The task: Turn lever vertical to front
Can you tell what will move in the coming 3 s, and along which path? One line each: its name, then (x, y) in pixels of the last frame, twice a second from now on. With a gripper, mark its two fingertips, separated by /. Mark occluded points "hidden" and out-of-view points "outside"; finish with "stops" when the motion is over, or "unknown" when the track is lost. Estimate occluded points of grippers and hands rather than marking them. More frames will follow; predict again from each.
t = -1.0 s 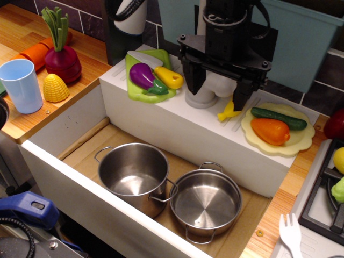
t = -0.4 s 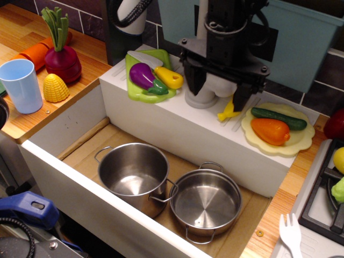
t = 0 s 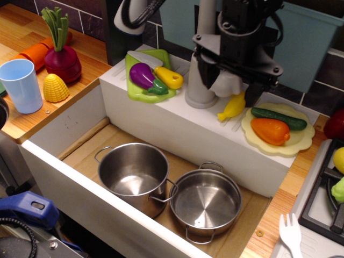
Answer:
grey faucet lever: (228, 78) (228, 78) (228, 78) (227, 80) (226, 82) (222, 88) (219, 94)
black robot gripper: (208, 89)/(248, 106) (218, 73)/(257, 92) (227, 58)/(264, 78) (228, 65)/(247, 75) (224, 72)/(236, 77) (215, 90)/(227, 93) (207, 109)/(219, 112)

